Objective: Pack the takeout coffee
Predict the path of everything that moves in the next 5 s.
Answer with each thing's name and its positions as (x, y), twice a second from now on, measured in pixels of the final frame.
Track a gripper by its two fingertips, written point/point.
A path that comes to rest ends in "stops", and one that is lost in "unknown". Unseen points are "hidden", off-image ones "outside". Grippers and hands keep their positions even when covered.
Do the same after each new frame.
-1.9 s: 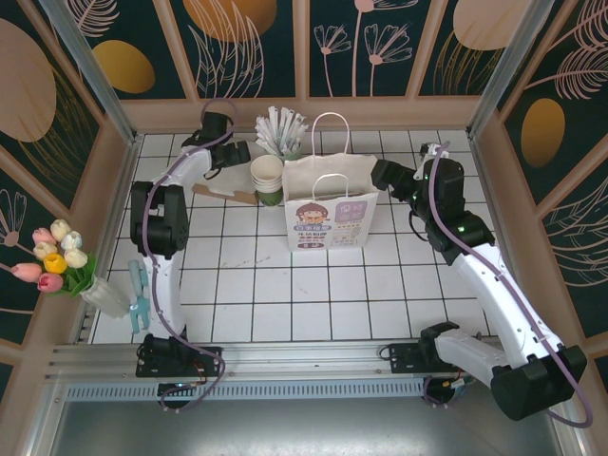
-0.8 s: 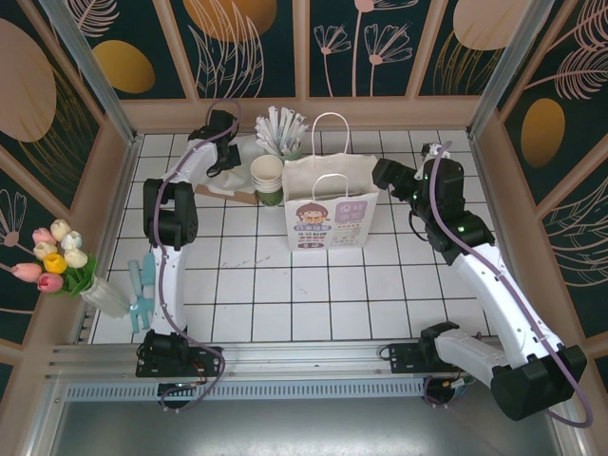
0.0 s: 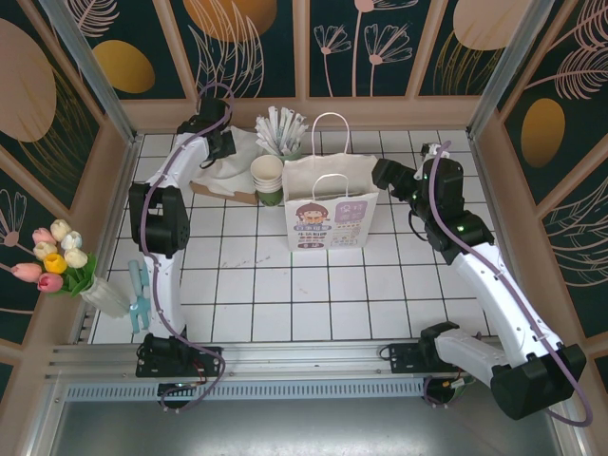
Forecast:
white paper napkin: (228, 161) (228, 162) (227, 162) (227, 162) (228, 162) (230, 162) (227, 159) (219, 153) (194, 138) (199, 139) (241, 143)
robot's left gripper: (218, 151)/(219, 151) (214, 152)/(217, 151) (195, 153)/(219, 151) (177, 166)/(197, 159) (196, 169)/(203, 167) (197, 168)/(202, 167) (197, 162)/(198, 162) (190, 138)/(190, 138) (184, 120)/(185, 120) (175, 105)/(175, 105) (221, 105)/(222, 105)
robot's right gripper: (382, 164)/(413, 175) (382, 164)/(413, 175) (382, 164)/(413, 175) (381, 162)/(412, 173) (380, 161)/(411, 173) (380, 161)/(410, 173) (381, 160)/(411, 172) (370, 164)/(401, 171) (363, 163)/(392, 168) (352, 173)/(368, 174) (349, 164)/(375, 168)

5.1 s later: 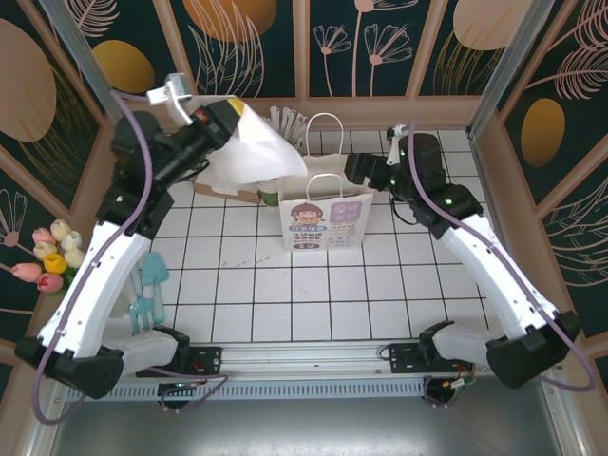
white paper napkin: (251, 143) (273, 137) (296, 131) (318, 134) (322, 161) (318, 169) (319, 177) (321, 189) stops
robot's left gripper: (238, 103)/(238, 103) (276, 95)/(276, 95) (286, 90)/(286, 90) (254, 101)/(279, 92) (211, 115)/(248, 106) (220, 142)/(258, 133) (222, 146)/(258, 137) (230, 152)/(266, 145) (233, 154)/(268, 147) (231, 153)/(266, 146) (217, 153)/(253, 144)
robot's right gripper: (351, 162)/(383, 166) (343, 162)/(373, 136) (320, 126)/(325, 115) (349, 116)/(349, 115) (350, 130)/(350, 129) (335, 133)/(335, 133) (330, 151)/(330, 151) (322, 173)/(322, 172) (314, 188)/(314, 188) (313, 188)/(315, 177) (325, 173)/(333, 149)

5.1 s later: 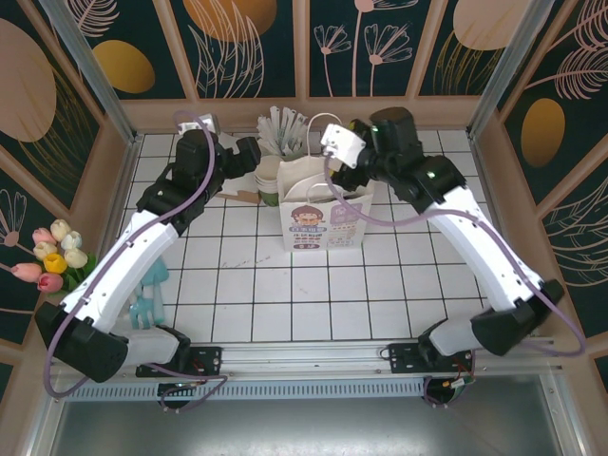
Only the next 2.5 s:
robot's left gripper: (214, 154)/(249, 144) (177, 170)/(214, 156) (152, 217)/(187, 206) (141, 224)/(175, 214) (158, 210)/(192, 205) (162, 209)/(196, 203)
robot's right gripper: (330, 169)/(345, 136) (401, 140)/(445, 135) (451, 197)/(483, 217) (433, 213)/(461, 228) (404, 206)/(435, 210) (408, 206)/(440, 209)

